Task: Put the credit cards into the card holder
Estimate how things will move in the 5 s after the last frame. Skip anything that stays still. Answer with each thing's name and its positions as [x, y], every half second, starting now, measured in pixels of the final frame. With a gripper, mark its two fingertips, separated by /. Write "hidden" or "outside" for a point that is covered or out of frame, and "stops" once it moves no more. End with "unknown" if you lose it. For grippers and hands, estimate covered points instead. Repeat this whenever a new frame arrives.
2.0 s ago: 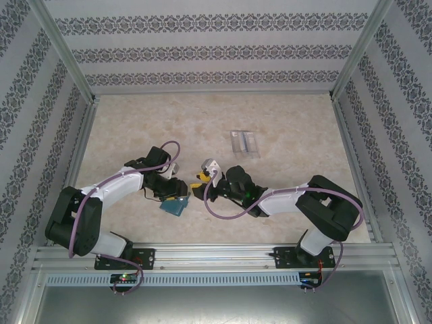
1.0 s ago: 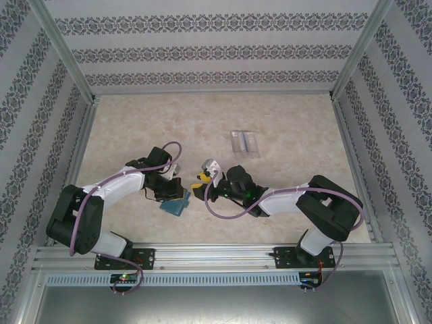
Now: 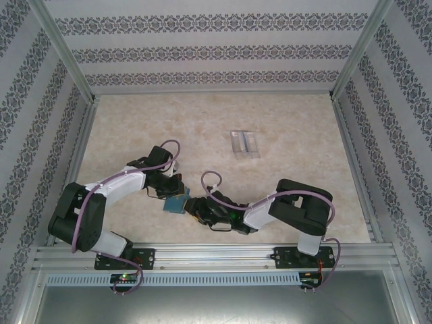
robot's right gripper: [184, 207]/[189, 211] [182, 203]/[185, 206] [188, 202]/[188, 202] [189, 203]/[189, 203] [188, 203]/[188, 203] [188, 203]/[188, 203] [188, 203]/[188, 203] [188, 203]/[188, 203] [188, 202]/[188, 202] [189, 200]/[190, 202] [189, 190]/[190, 191]

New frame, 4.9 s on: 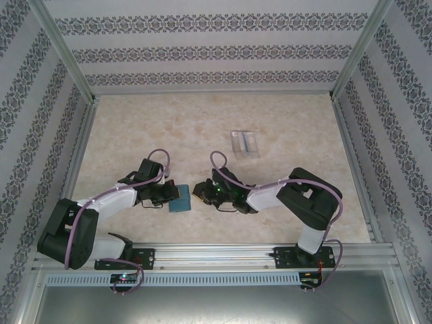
robot's left gripper: [178, 196]/[179, 196] [178, 196]/[178, 196] [177, 196]/[178, 196] [178, 196]/[178, 196] [177, 197]/[178, 197] [173, 197]/[176, 196] [163, 190]/[166, 187] [163, 203]/[166, 200] stops
robot's right gripper: [193, 192]/[195, 194] [183, 195]/[183, 195] [182, 197]/[182, 197] [181, 194]/[181, 194] [181, 196]/[181, 196] [182, 196]/[182, 196] [182, 196]/[182, 196] [180, 199]/[183, 198] [180, 200]/[183, 199] [180, 201]/[183, 200] [179, 203]/[181, 203]

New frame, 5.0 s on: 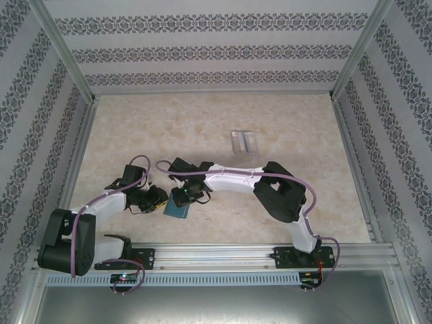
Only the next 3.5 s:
robot's left gripper: [165, 203]/[169, 200] [165, 203]/[169, 200] [154, 191]/[171, 180] [128, 170]/[151, 161] [129, 162]/[154, 165] [129, 158]/[152, 160] [131, 153]/[153, 154] [130, 153]/[153, 154]
robot's right gripper: [179, 203]/[181, 203] [179, 203]/[180, 202] [185, 182]/[190, 180] [240, 156]/[267, 148] [282, 163]/[308, 163] [283, 156]/[306, 157] [282, 147]/[305, 148] [280, 147]/[303, 148]

